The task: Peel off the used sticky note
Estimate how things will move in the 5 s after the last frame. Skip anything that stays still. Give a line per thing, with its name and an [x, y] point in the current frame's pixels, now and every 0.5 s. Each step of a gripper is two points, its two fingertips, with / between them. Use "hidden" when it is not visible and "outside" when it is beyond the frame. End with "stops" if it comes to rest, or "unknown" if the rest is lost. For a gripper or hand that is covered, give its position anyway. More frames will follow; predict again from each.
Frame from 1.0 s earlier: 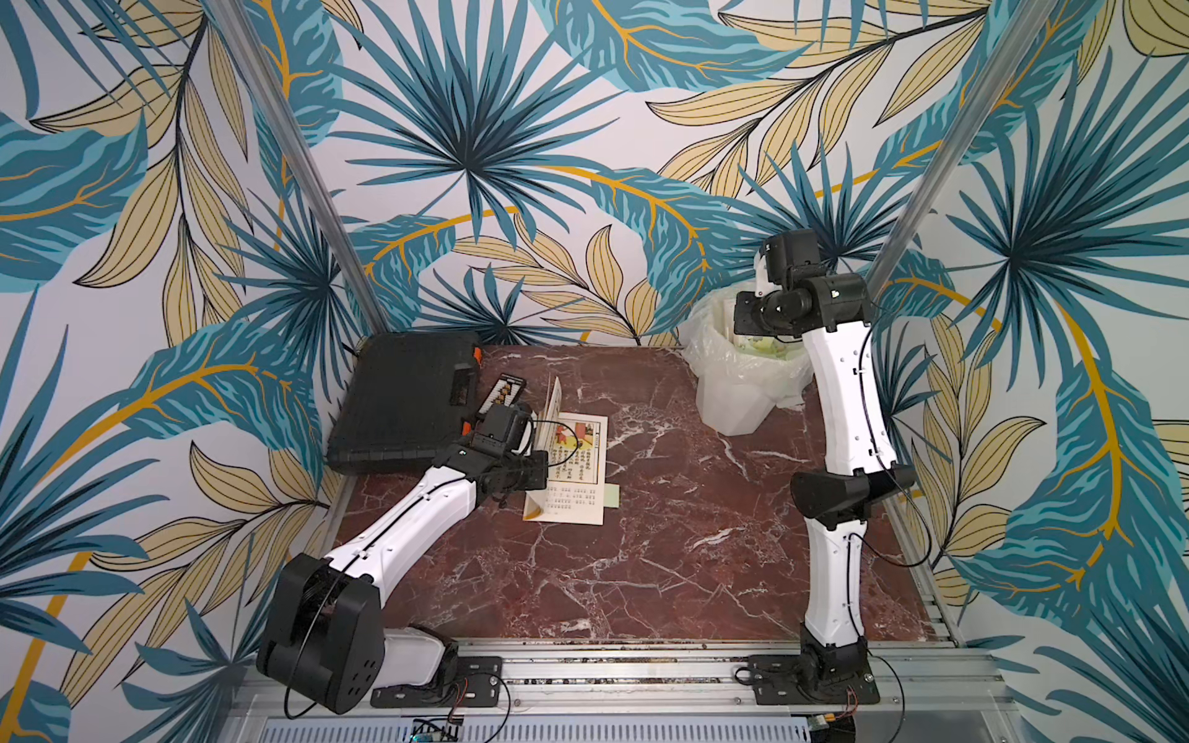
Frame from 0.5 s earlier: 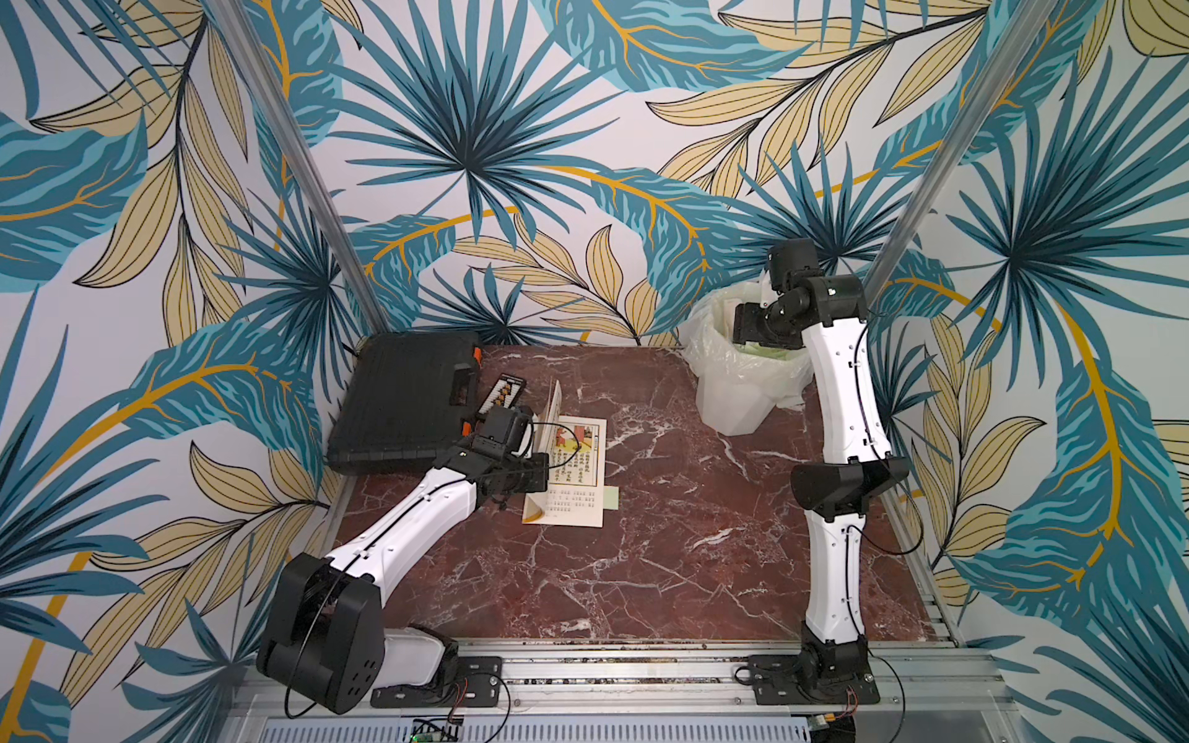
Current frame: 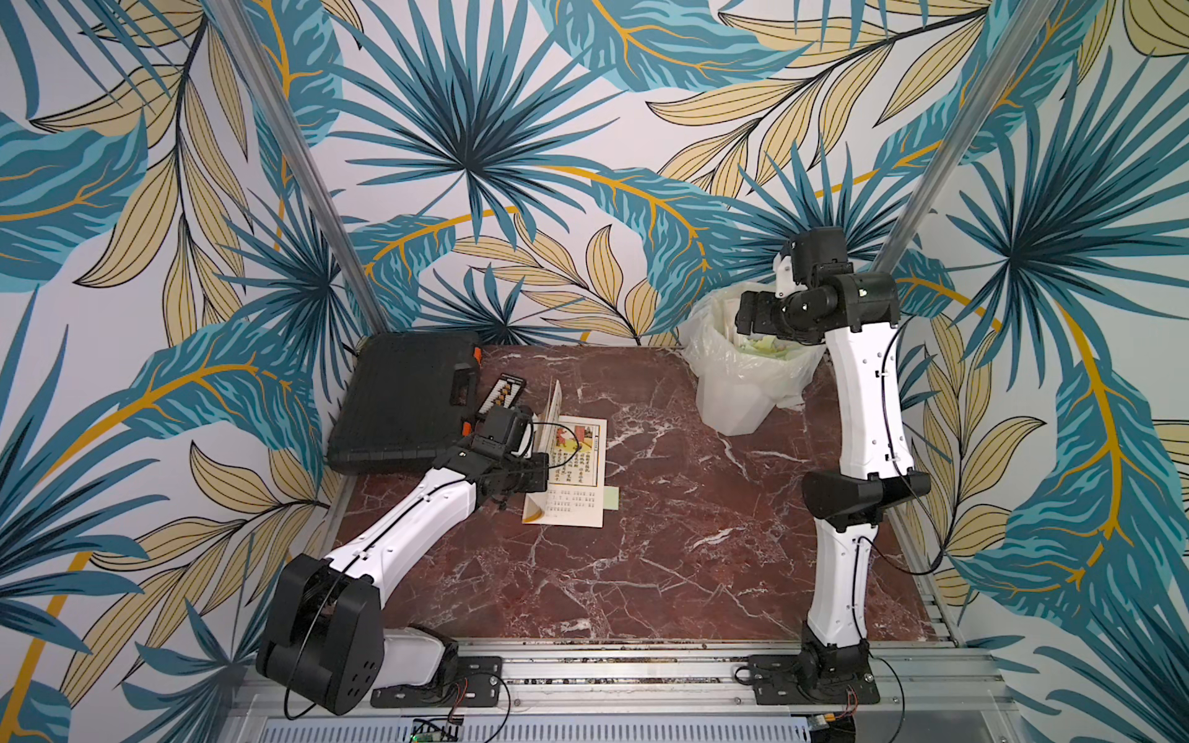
pale green sticky note: [606, 496] [606, 498] [593, 503] [580, 507] [576, 507] [576, 503] [577, 500] [600, 493] [646, 436] [719, 328] [755, 336]
robot's left gripper: [542, 474]/[544, 474] [542, 474]/[544, 474] [541, 483]/[542, 483] [544, 499]/[545, 499] [552, 503]/[553, 502] [553, 499]/[555, 499] [554, 499]/[555, 499] [557, 501]/[559, 501] [552, 503]/[553, 503] [563, 503]/[564, 503] [566, 507]/[571, 506]
robot's right gripper: [738, 320]/[785, 327] [682, 358]/[730, 355] [641, 455]/[672, 461] [594, 503]/[618, 508] [571, 503]/[591, 510] [569, 501]/[581, 506] [580, 503]/[581, 504] [612, 499]/[613, 500] [646, 439]/[647, 439] [728, 328]/[729, 328] [747, 324]/[770, 336]

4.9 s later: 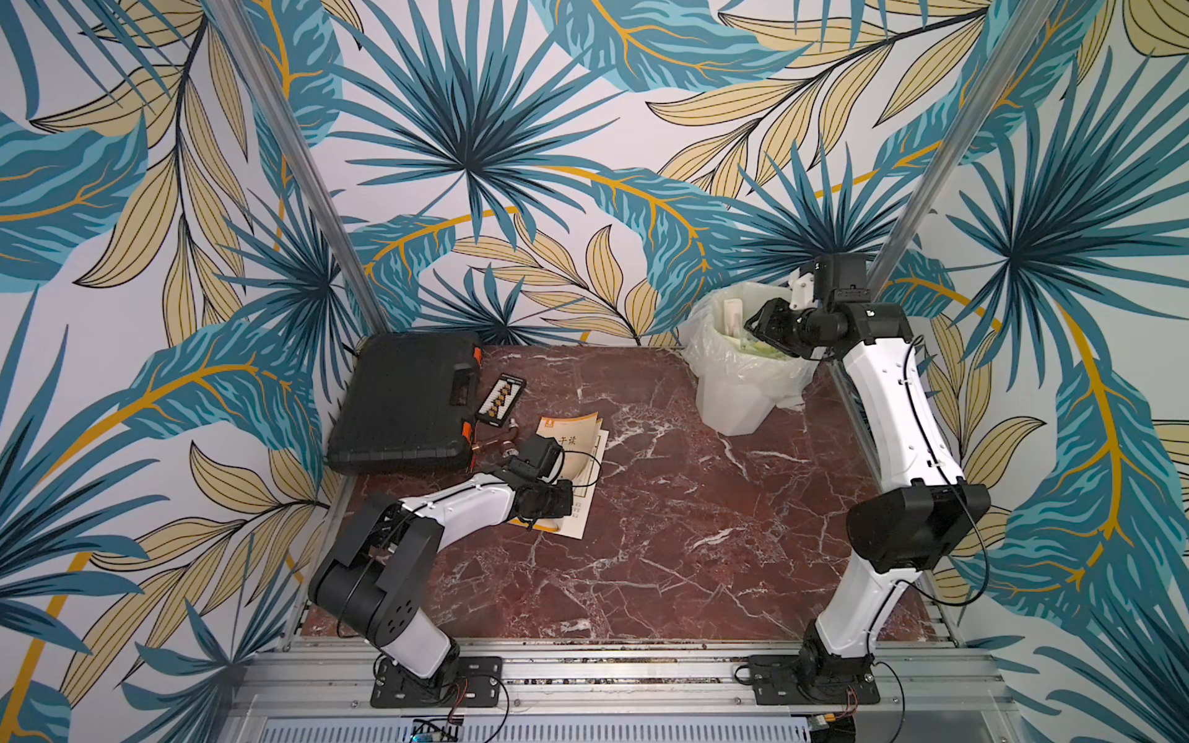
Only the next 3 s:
robot's left gripper: [566, 506]/[569, 506] [551, 508]/[591, 506] [532, 470]/[577, 471] [440, 475]/[494, 464] [413, 472]/[465, 460] [442, 448]/[489, 447] [447, 434]/[494, 435]
robot's right gripper: [747, 325]/[766, 335] [761, 312]/[806, 330] [771, 395]/[815, 406] [776, 466]/[820, 482] [780, 464]/[829, 479] [757, 442]/[803, 449] [746, 445]/[791, 446]

